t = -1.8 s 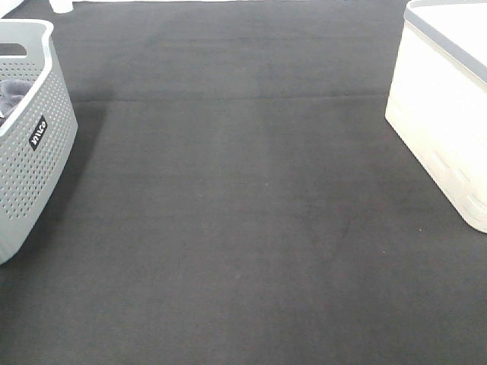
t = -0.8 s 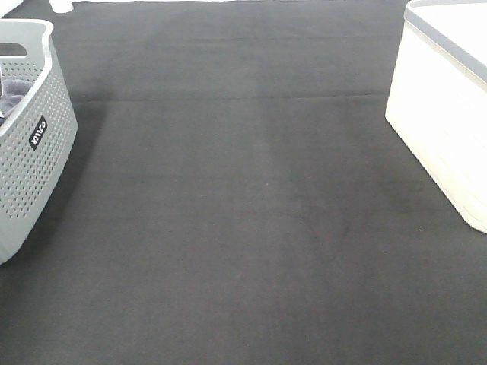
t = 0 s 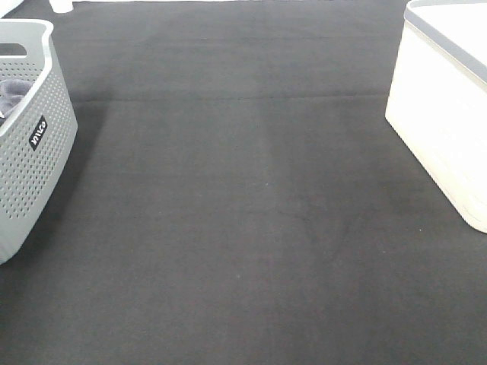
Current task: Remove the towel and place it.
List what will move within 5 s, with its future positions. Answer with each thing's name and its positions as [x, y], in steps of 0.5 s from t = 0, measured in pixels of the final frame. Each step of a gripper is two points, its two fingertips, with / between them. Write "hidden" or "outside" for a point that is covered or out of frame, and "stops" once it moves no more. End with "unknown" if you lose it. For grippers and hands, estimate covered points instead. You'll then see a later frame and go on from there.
grey-purple towel: [11, 96] [11, 96] [11, 96] [11, 95] [10, 84] [10, 72] [34, 64] [129, 64] [225, 65] [273, 65] [291, 65]
right gripper: outside outside outside outside outside outside outside outside [352, 85]/[377, 59] [338, 80]/[364, 56] [317, 71]/[342, 52]

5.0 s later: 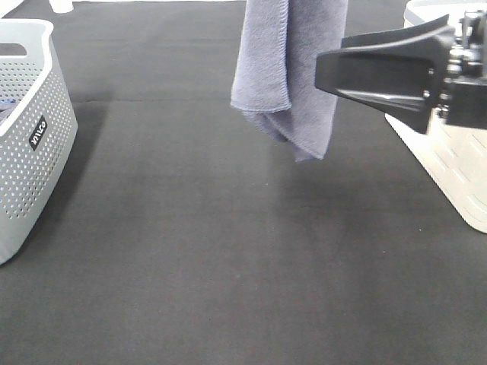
grey-purple towel: [291, 65] [321, 82] [344, 83] [332, 92] [310, 106] [292, 107] [284, 83] [268, 69] [263, 47] [251, 47] [247, 79]
left gripper: outside outside outside outside outside outside outside outside outside [146, 28]/[151, 30] [151, 74]/[156, 76]
right gripper: [317, 71]/[342, 52] [297, 96]/[322, 80] [291, 117]/[312, 108] [313, 128]/[326, 122] [344, 137]/[348, 130] [377, 120]/[374, 113] [412, 51]/[408, 45] outside outside [333, 23]/[337, 24] [337, 52]/[342, 54]

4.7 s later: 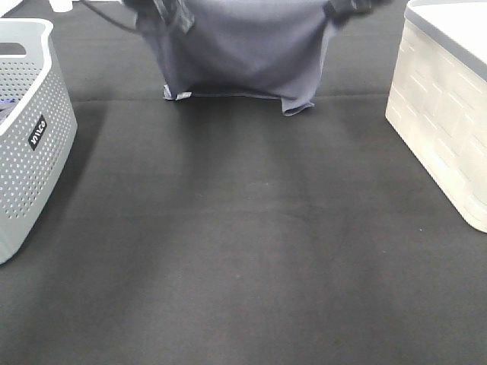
grey-purple towel: [245, 49] [248, 94] [246, 122] [250, 143] [243, 169] [239, 188] [238, 204] [234, 217] [230, 227] [227, 231] [226, 233]
left gripper: [146, 28]/[151, 30] [154, 97]/[158, 99] [155, 145]/[159, 147] [159, 171]/[163, 174] [134, 219]/[139, 222] [123, 239]/[128, 242] [119, 247]/[125, 249] [103, 264]/[109, 267] [92, 280]/[98, 284] [94, 287]/[109, 301] [77, 258]/[104, 278]
right gripper: [333, 23]/[337, 24] [340, 67]/[345, 69] [344, 112]/[350, 114] [360, 163]/[366, 166] [363, 196]/[369, 199] [367, 236]/[373, 238] [374, 279]/[380, 282] [370, 298]/[378, 300] [365, 313]/[384, 310] [364, 313]/[403, 306] [347, 276]/[390, 273]

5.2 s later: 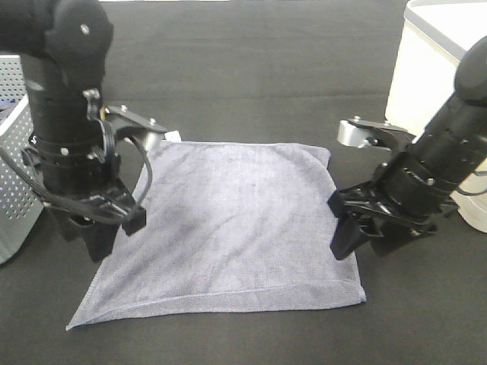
left gripper: [67, 239]/[99, 260] [48, 222]/[81, 241] [44, 218]/[77, 237] [44, 218]/[77, 237] [46, 218]/[78, 237] [47, 218]/[80, 237] [48, 218]/[81, 237] [50, 217]/[83, 236] [55, 214]/[87, 233] stops
right gripper: [338, 257]/[380, 255] [329, 265]/[352, 258] [336, 286]/[348, 281] [353, 337]/[362, 331] [343, 319]/[363, 313] [331, 296]/[363, 289] [337, 321]/[368, 313] [352, 346]/[385, 344] [350, 339]/[382, 338] [323, 311]/[349, 308] [335, 349]/[361, 348]

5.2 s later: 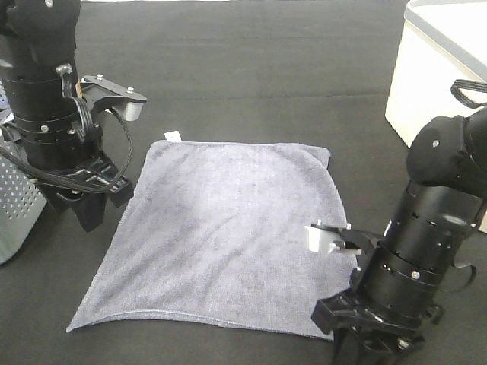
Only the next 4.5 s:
left gripper: [58, 213]/[90, 231] [55, 218]/[87, 237] [46, 213]/[91, 234] [36, 154]/[98, 173] outside outside outside outside outside outside
right gripper: [340, 363]/[365, 363] [359, 363]/[394, 363] [319, 306]/[375, 295] [329, 152]/[389, 149] [440, 64]/[485, 57] outside outside outside outside outside

